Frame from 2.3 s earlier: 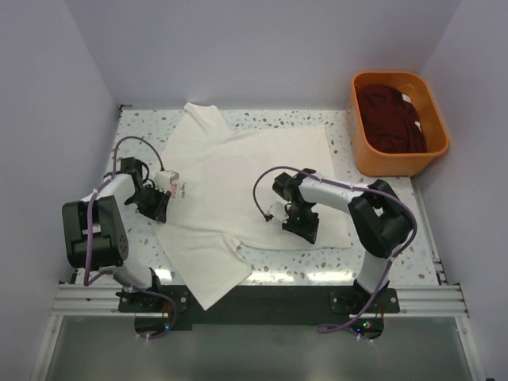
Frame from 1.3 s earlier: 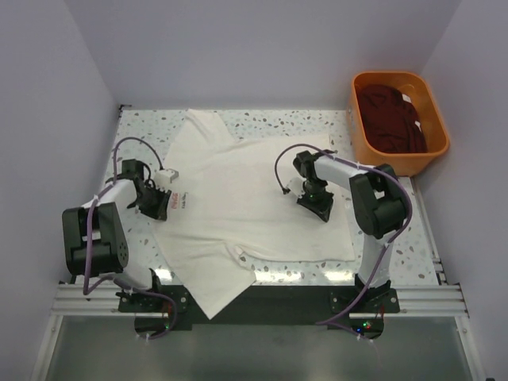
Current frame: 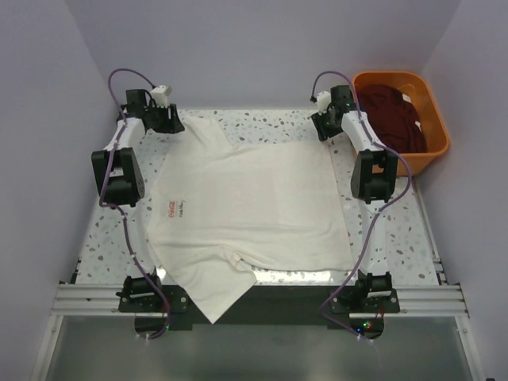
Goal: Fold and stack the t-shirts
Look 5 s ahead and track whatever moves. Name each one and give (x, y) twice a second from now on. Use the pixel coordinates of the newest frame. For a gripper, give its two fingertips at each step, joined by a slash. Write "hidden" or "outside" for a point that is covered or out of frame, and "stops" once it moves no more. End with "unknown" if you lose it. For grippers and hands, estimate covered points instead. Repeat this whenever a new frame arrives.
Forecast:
white t-shirt: (241, 213) (241, 213) (241, 213) (241, 213) (241, 213) (241, 212) (242, 213) (243, 217) (243, 223) stops
robot's left gripper: (173, 126)/(184, 127) (173, 127)/(185, 128) (173, 128)/(186, 129) (184, 127)/(194, 129) (188, 124)/(190, 125) (184, 122)/(184, 122) (178, 113)/(178, 113) (173, 133)/(173, 133) (170, 159)/(170, 159) (169, 182)/(169, 182) (168, 191)/(168, 191)
robot's right gripper: (320, 138)/(328, 134) (318, 142)/(327, 138) (321, 141)/(322, 140) (321, 140)/(321, 140) (321, 140)/(321, 140) (322, 141)/(322, 141) (325, 136)/(325, 136) (328, 146)/(328, 146) (332, 161)/(332, 161) (332, 180)/(332, 180) (332, 178)/(332, 178)

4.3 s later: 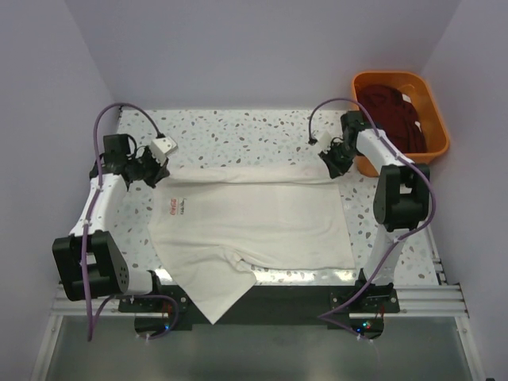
robot's left gripper: (169, 174)/(169, 174) (169, 191)/(169, 191) (166, 187)/(166, 187) (166, 199)/(166, 199) (166, 200)/(166, 200) (167, 206)/(170, 208) (166, 183)/(175, 192) (180, 175)/(188, 181) (192, 183)/(192, 183) (190, 189)/(190, 189) (203, 225)/(204, 227)
robot's right gripper: (332, 176)/(332, 176) (332, 179)/(332, 179) (333, 174)/(333, 174) (334, 180)/(334, 180) (334, 181)/(334, 181) (336, 185)/(338, 182) (333, 178)/(336, 172) (329, 189)/(332, 182) (331, 188)/(332, 186) (333, 187)/(333, 187) (335, 195)/(335, 193)

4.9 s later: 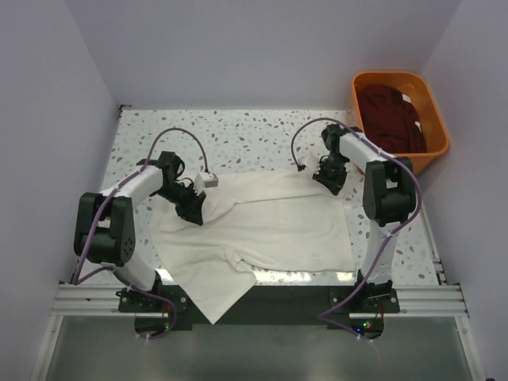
robot's left gripper: (202, 223)/(203, 224) (205, 218)/(208, 223) (211, 216)/(217, 224) (218, 228)/(220, 230) (221, 232)/(223, 236) (164, 162)/(167, 163) (155, 173)/(157, 173) (164, 176)/(165, 176) (157, 171)/(157, 171) (152, 158)/(159, 158) (164, 194)/(170, 200)
robot's right gripper: (335, 194)/(335, 193) (334, 193)/(336, 187) (332, 191)/(333, 187) (332, 192)/(332, 192) (333, 193)/(333, 193) (326, 168)/(328, 164) (319, 170)/(320, 169) (320, 172)/(321, 171) (323, 171)/(324, 170) (317, 162)/(320, 159) (274, 172)/(279, 165)

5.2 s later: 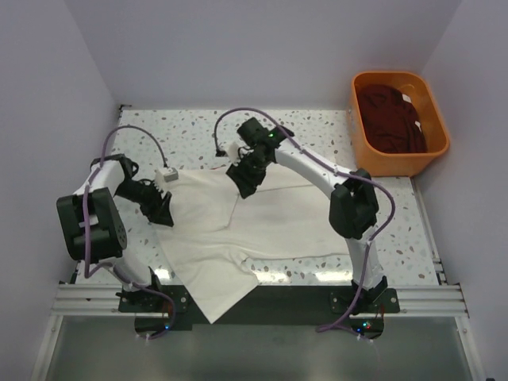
robot's left gripper: (167, 216)/(174, 225) (172, 216)/(178, 230) (172, 215)/(177, 228) (177, 220)/(180, 228) (179, 221)/(179, 221) (182, 226)/(182, 226) (182, 226)/(182, 226) (182, 226)/(182, 226) (182, 226)/(182, 226) (183, 228)/(183, 228) (180, 211)/(183, 218)
robot's right gripper: (243, 196)/(248, 188) (230, 220)/(238, 216) (225, 227)/(231, 224) (228, 228)/(228, 228) (233, 226)/(233, 226) (232, 223)/(235, 222) (226, 229)/(231, 228) (224, 228)/(229, 227) (226, 227)/(226, 227) (233, 219)/(233, 219) (236, 222)/(241, 221)

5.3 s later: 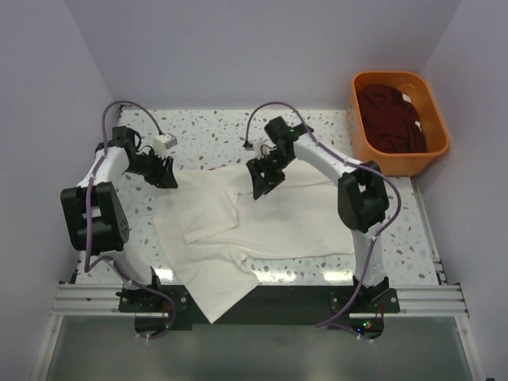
white t-shirt: (246, 222) (244, 219) (230, 203) (223, 186) (223, 186) (223, 186) (223, 186) (223, 186) (224, 184) (228, 181) (234, 178)
robot's left gripper: (171, 182)/(178, 186) (172, 184)/(178, 185) (163, 159)/(167, 159) (157, 139)/(174, 143) (163, 200)/(171, 215) (171, 241)/(175, 256) (170, 244)/(174, 258) (170, 242)/(174, 257) (169, 236)/(169, 236) (159, 222)/(159, 222) (159, 175)/(159, 175)
robot's right gripper: (255, 198)/(263, 193) (316, 168)/(320, 165) (312, 161)/(318, 156) (303, 143)/(319, 128) (315, 186)/(326, 169) (315, 217)/(319, 206) (317, 220)/(320, 212) (318, 215)/(318, 215) (317, 215)/(317, 215) (322, 217)/(322, 217) (323, 208)/(323, 208)

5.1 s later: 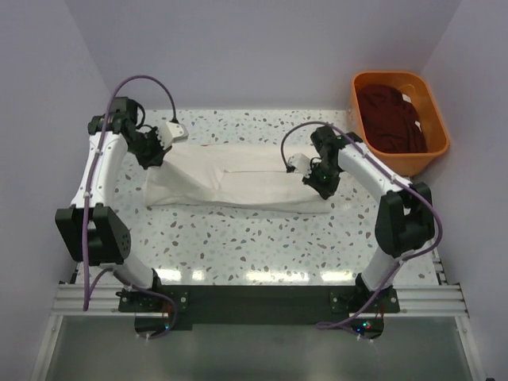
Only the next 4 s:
robot's left gripper: (161, 164)/(161, 164) (165, 155)/(165, 155) (161, 151)/(161, 151) (162, 153)/(162, 153) (164, 157)/(164, 157) (155, 146)/(162, 151) (152, 184)/(158, 186) (157, 198)/(160, 198) (156, 163)/(163, 165)
robot's right gripper: (324, 197)/(324, 197) (319, 180)/(319, 180) (321, 173)/(321, 173) (320, 173)/(320, 173) (321, 173)/(321, 173) (323, 174)/(327, 164) (318, 187)/(320, 185) (320, 197)/(321, 196) (286, 163)/(289, 159)

